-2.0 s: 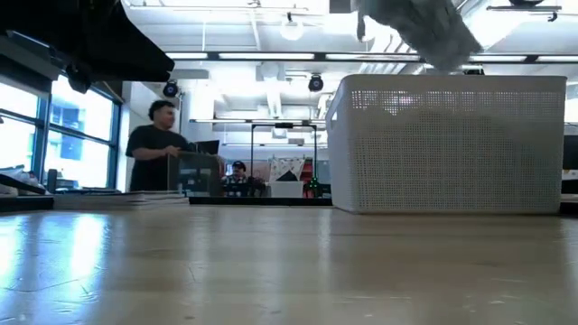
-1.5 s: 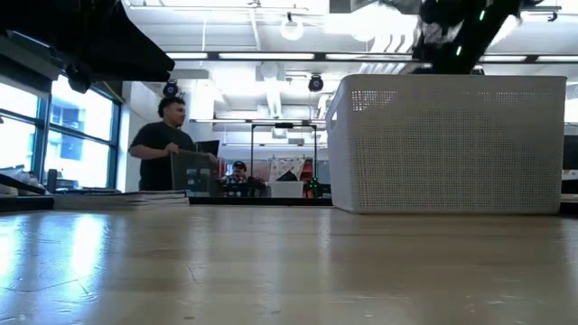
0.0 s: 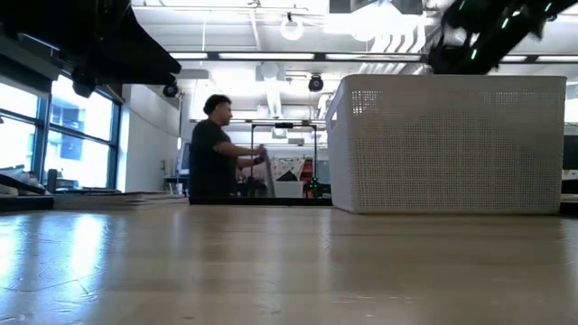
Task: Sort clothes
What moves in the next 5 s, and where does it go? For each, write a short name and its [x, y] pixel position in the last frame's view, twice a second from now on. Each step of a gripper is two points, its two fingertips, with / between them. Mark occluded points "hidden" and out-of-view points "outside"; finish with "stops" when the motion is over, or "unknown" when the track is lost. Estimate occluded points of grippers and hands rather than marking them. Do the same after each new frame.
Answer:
robot's left gripper: [176, 77]/[180, 68] [177, 80]/[182, 70] [183, 83]/[189, 72] [214, 62]/[218, 54] [162, 43]/[162, 34] [152, 81]/[152, 73] [150, 91]/[151, 84] [150, 91]/[151, 84] [148, 101]/[149, 94] stops
robot's right gripper: [419, 106]/[429, 111] [420, 98]/[431, 101] [459, 4]/[460, 19] [474, 31]/[465, 54] [469, 31]/[459, 51] [468, 14]/[452, 37] outside/[464, 20] [446, 58]/[442, 72] outside [494, 126]/[499, 126] [488, 107]/[485, 113]

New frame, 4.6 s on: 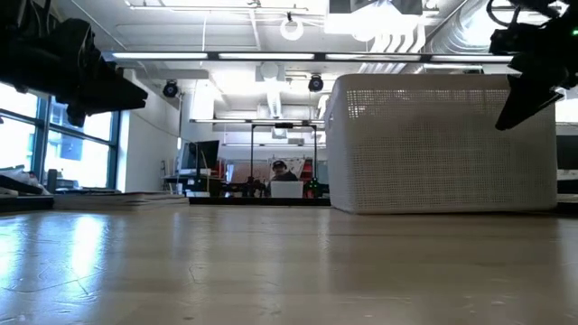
robot's left gripper: [147, 102]/[149, 95] [147, 103]/[149, 97] [147, 104]/[149, 97] [147, 104]/[149, 96] [147, 104]/[149, 98] [146, 110]/[147, 104] [162, 69]/[162, 69] [167, 103]/[167, 103] [165, 113]/[165, 113] [161, 92]/[161, 91] [156, 72]/[155, 71]
robot's right gripper: [497, 128]/[504, 126] [482, 85]/[476, 94] [486, 21]/[479, 37] outside [494, 2]/[493, 2] [475, 56]/[475, 56] [466, 68]/[466, 68] [465, 69]/[465, 69] [464, 70]/[464, 70] [463, 70]/[463, 70] [459, 73]/[459, 73]

